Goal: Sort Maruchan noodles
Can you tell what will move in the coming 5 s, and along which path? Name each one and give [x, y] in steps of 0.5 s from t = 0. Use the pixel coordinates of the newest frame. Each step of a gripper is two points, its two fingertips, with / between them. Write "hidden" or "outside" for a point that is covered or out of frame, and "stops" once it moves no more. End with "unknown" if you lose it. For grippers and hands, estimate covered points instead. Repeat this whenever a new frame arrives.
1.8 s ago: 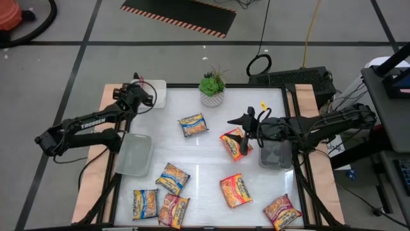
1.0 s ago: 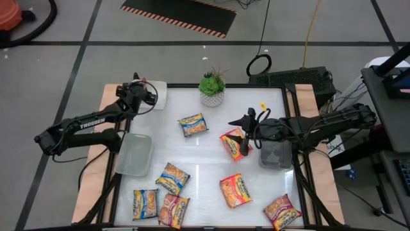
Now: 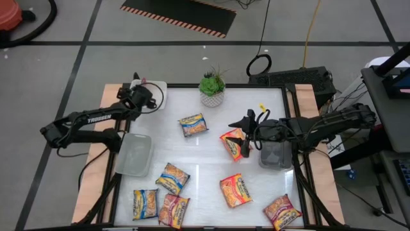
maroon ramen packet: [142, 89] [140, 87] [138, 84] [136, 82] [137, 85] [139, 89] stops
robot's left gripper: [132, 89]/[143, 93] [137, 88]/[141, 89] [137, 81]/[140, 81] [133, 83]/[136, 82] [135, 86]/[141, 85] [136, 83]/[144, 83] [144, 86]/[152, 87] [142, 91]/[150, 91] [134, 90]/[143, 90] [150, 89]/[159, 91] [165, 102]/[173, 108]
robot's right gripper: [225, 138]/[228, 127] [226, 139]/[228, 128] [226, 140]/[229, 128] [227, 143]/[229, 132] [227, 144]/[229, 132] [228, 144]/[230, 132] [227, 143]/[229, 132] [225, 142]/[226, 130] [225, 143]/[227, 131] [226, 143]/[228, 132] [228, 152]/[230, 141]

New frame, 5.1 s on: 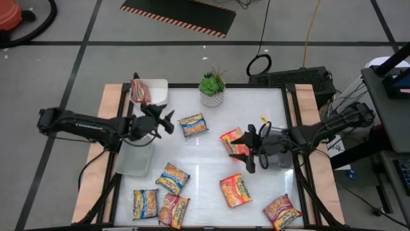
robot's left gripper: [167, 105]/[174, 111] [172, 124]/[177, 132] [175, 146]/[179, 154] [174, 155]/[177, 163] [177, 158]/[179, 167] [176, 158]/[177, 168] [172, 144]/[174, 155] stops
robot's right gripper: [229, 156]/[230, 144] [231, 175]/[232, 164] [229, 187]/[230, 176] [225, 194]/[226, 183] [222, 198]/[223, 186] [223, 200]/[224, 187] [208, 193]/[209, 182] [196, 203]/[195, 192] [193, 205]/[191, 193] [191, 205]/[189, 194] [189, 202]/[188, 197]

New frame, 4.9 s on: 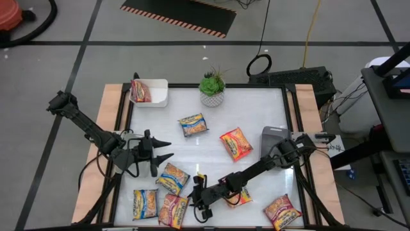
maroon ramen packet: [174, 210] [177, 205] [181, 200] [184, 196] [184, 196] [185, 196] [186, 194] [188, 188] [200, 173] [202, 170] [202, 170]
robot's left gripper: [172, 144]/[174, 154] [172, 144]/[174, 154] [176, 159]/[176, 169] [179, 177]/[177, 187] [182, 181]/[178, 195] [183, 183]/[179, 198] [184, 183]/[182, 190] [185, 180]/[184, 185] [186, 160]/[185, 165] [187, 145]/[187, 149] [187, 138]/[188, 142]
robot's right gripper: [189, 203]/[188, 196] [187, 196]/[187, 196] [188, 192]/[188, 192] [189, 191]/[189, 191] [189, 191]/[189, 191] [189, 191]/[189, 191] [190, 187]/[190, 187] [197, 179]/[197, 178] [215, 162]/[215, 159] [213, 169]/[214, 165] [213, 186]/[214, 175]

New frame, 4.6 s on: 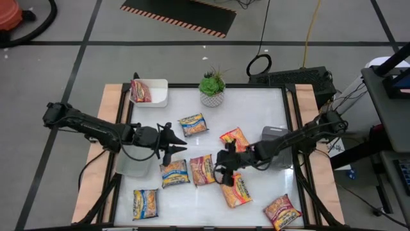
maroon ramen packet: [202, 170] [202, 170] [202, 170] [202, 169] [201, 167] [201, 164] [207, 163] [209, 164] [206, 165] [203, 165] [204, 162]
robot's left gripper: [187, 144]/[187, 148] [187, 136]/[188, 140] [188, 133]/[188, 138] [188, 134]/[188, 138] [188, 134]/[188, 138] [186, 134]/[187, 138] [186, 139]/[187, 144] [193, 150]/[193, 161] [197, 153]/[196, 167] [198, 155]/[197, 168] [199, 158]/[198, 165]
robot's right gripper: [214, 171]/[215, 166] [214, 184]/[215, 173] [213, 186]/[215, 176] [215, 184]/[216, 177] [215, 176]/[215, 175] [214, 167]/[214, 167] [217, 159]/[217, 159] [217, 158]/[217, 158] [214, 160]/[214, 160] [211, 159]/[211, 159] [210, 159]/[210, 159]

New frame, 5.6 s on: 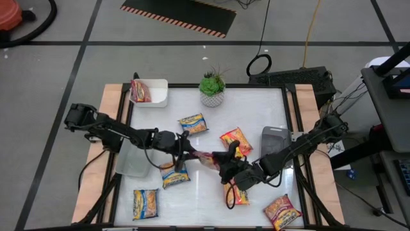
maroon ramen packet: [206, 160] [204, 151] [199, 131] [190, 106] [174, 89] [158, 80] [153, 83] [148, 85] [147, 85] [146, 86] [144, 87]
robot's left gripper: [199, 154]/[199, 158] [201, 144]/[200, 147] [197, 126]/[197, 129] [187, 99]/[188, 101] [170, 82]/[172, 84] [154, 74]/[157, 75] [143, 72]/[147, 73] [142, 74]/[145, 75] [148, 78]/[151, 79] [150, 87]/[153, 88] [140, 87]/[143, 88]
robot's right gripper: [212, 154]/[213, 152] [218, 147]/[221, 140] [225, 136]/[228, 130] [231, 131]/[235, 125] [235, 134]/[240, 129] [239, 137]/[244, 132] [239, 135]/[243, 130] [239, 133]/[244, 128] stops

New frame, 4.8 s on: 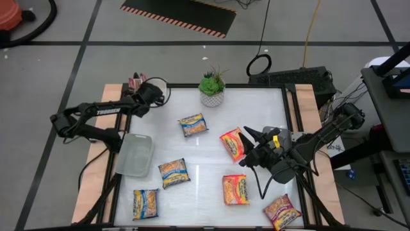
robot's left gripper: [145, 90]/[148, 90] [138, 90]/[141, 91] [135, 91]/[142, 93] [137, 88]/[145, 89] [137, 89]/[148, 90] [142, 85]/[144, 86] [147, 81]/[148, 81] [141, 79]/[143, 79] [146, 82]/[148, 82] [143, 87]/[149, 88] [158, 86]/[165, 88]

